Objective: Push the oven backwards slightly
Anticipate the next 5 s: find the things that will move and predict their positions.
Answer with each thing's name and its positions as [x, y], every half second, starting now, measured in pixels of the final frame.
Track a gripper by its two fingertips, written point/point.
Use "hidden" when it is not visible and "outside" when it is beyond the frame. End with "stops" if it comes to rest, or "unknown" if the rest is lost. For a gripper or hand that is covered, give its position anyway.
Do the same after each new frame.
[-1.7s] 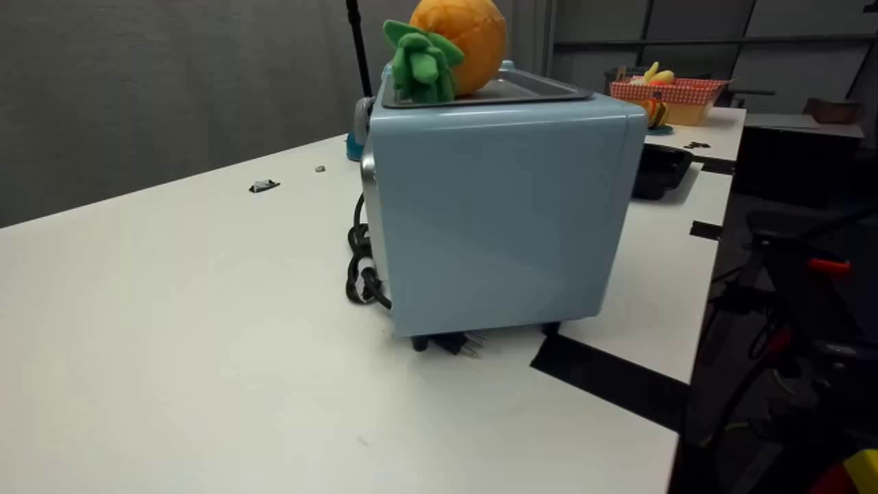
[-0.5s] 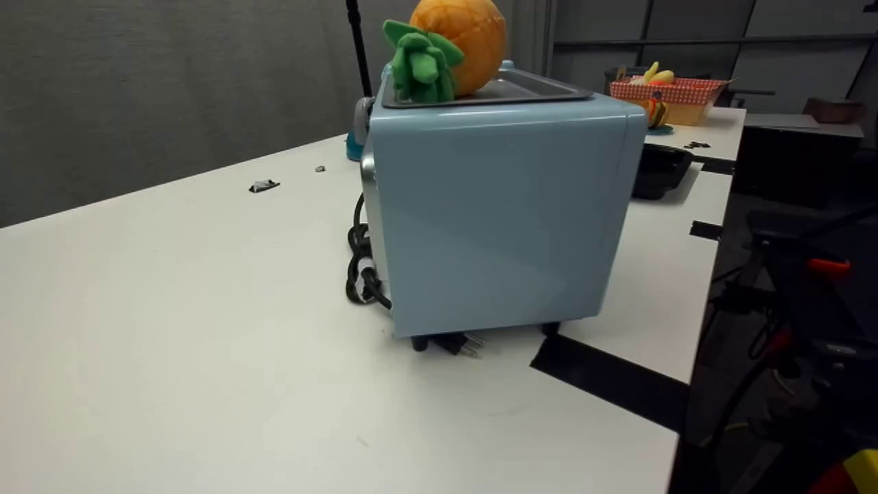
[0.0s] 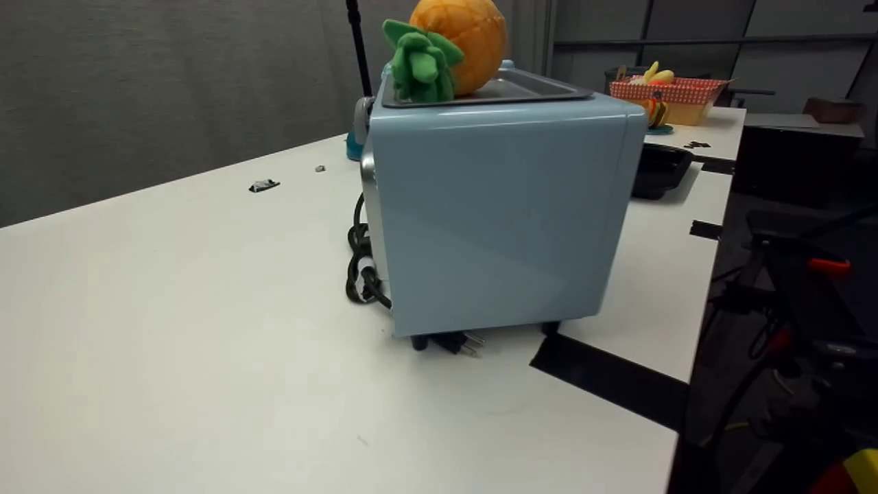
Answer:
gripper: outside [619, 18]/[628, 23] [605, 37]/[608, 45] [596, 39]/[603, 45] [583, 69]/[592, 78] [565, 89]/[570, 96] [548, 97]/[548, 98] [533, 100]/[533, 100] [530, 102]/[530, 102] [529, 101]/[529, 101] [521, 97]/[521, 97]

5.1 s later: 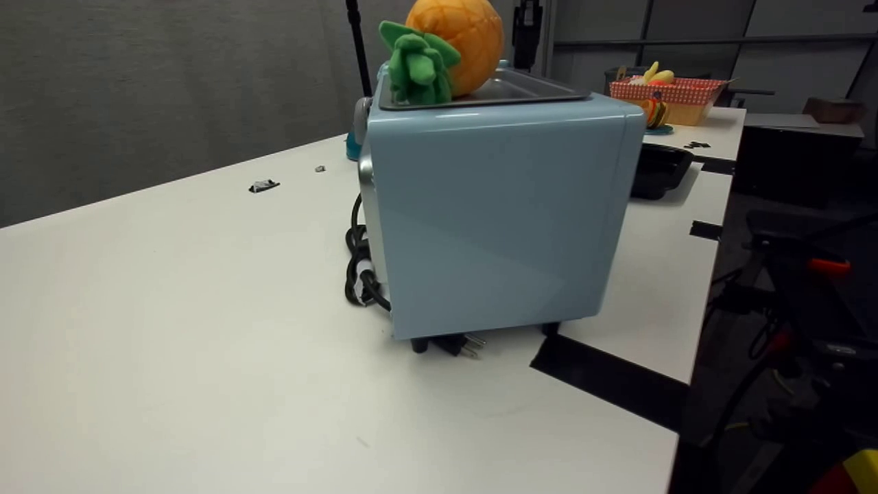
gripper: [520, 96]/[520, 96] [516, 94]/[516, 94] [516, 94]/[516, 94] [517, 83]/[517, 83] [528, 48]/[528, 48] [547, 31]/[547, 31] [559, 21]/[560, 22] [570, 8]/[574, 8] outside stops

